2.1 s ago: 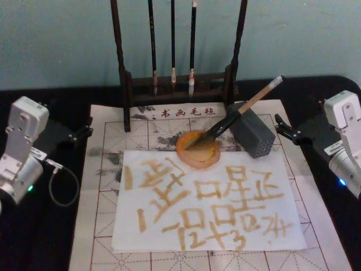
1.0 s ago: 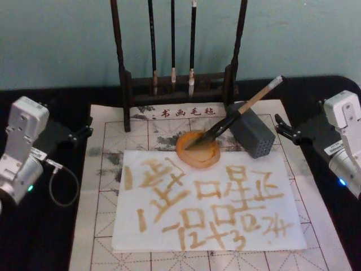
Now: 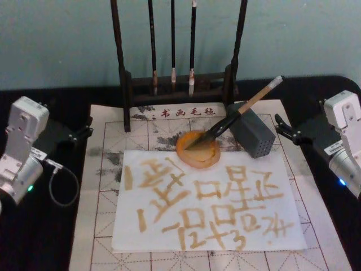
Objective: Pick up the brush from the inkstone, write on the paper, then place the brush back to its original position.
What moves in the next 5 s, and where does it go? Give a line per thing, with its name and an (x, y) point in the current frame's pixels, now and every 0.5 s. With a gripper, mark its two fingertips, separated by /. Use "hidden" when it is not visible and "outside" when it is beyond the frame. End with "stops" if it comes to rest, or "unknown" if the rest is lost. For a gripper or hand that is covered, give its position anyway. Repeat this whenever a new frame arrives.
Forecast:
robot's right gripper: (278, 115)/(310, 97) (278, 115)/(310, 98) (267, 116)/(297, 107) (260, 104)/(284, 108) (252, 92)/(272, 106) (248, 86)/(267, 101) (244, 84)/(262, 101) stops

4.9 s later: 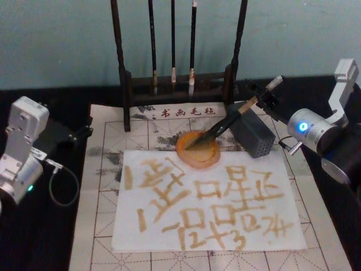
large calligraphy brush with wooden handle: (233, 115) (233, 115) (233, 114) (235, 109) (237, 99) (235, 94) (223, 107) (200, 129) (184, 148) (170, 162) (161, 166)
robot's right gripper: (246, 82)/(261, 101) (249, 86)/(258, 97) (253, 90)/(256, 94) (254, 85)/(257, 89) (255, 68)/(259, 71) (250, 61)/(254, 61) (233, 75)/(237, 74) (204, 99)/(208, 95) (185, 120)/(188, 116) (171, 135)/(174, 130) (159, 141)/(163, 135)

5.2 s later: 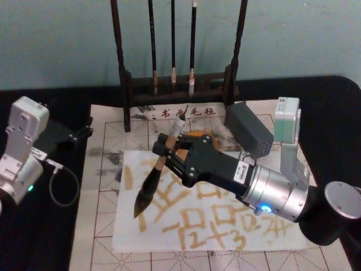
large calligraphy brush with wooden handle: (159, 167) (156, 169) (157, 168) (155, 172) (152, 177) (152, 180) (155, 181) (159, 181) (167, 177) (175, 174) (185, 150)
robot's right gripper: (157, 143)/(161, 137) (154, 146)/(158, 139) (156, 145)/(160, 138) (154, 152)/(158, 145) (149, 157)/(153, 150) (147, 158)/(151, 151) (150, 161)/(154, 153) (157, 163)/(161, 156) (165, 163)/(169, 156) (174, 159)/(178, 151) (186, 130)/(190, 124)

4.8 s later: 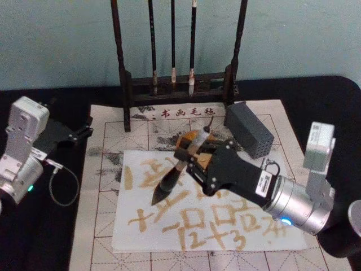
large calligraphy brush with wooden handle: (178, 168) (196, 123) (220, 90) (234, 90) (237, 96) (241, 102) (238, 106) (236, 109) (234, 112) stops
robot's right gripper: (179, 148)/(183, 141) (201, 98)/(206, 93) (232, 60)/(237, 58) (247, 60)/(252, 61) (254, 68)/(259, 70) (259, 75)/(263, 78) (256, 80)/(260, 83) (254, 85)/(257, 88) (253, 89)/(257, 93) (253, 91)/(257, 94) (251, 88)/(258, 95)

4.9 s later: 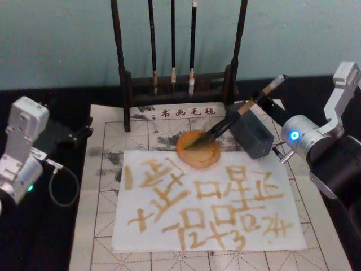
robot's right gripper: (252, 89)/(257, 95) (247, 84)/(261, 98) (245, 82)/(264, 101) (250, 86)/(268, 104) (260, 97)/(281, 111) (239, 121)/(267, 116) (228, 141)/(257, 126) stops

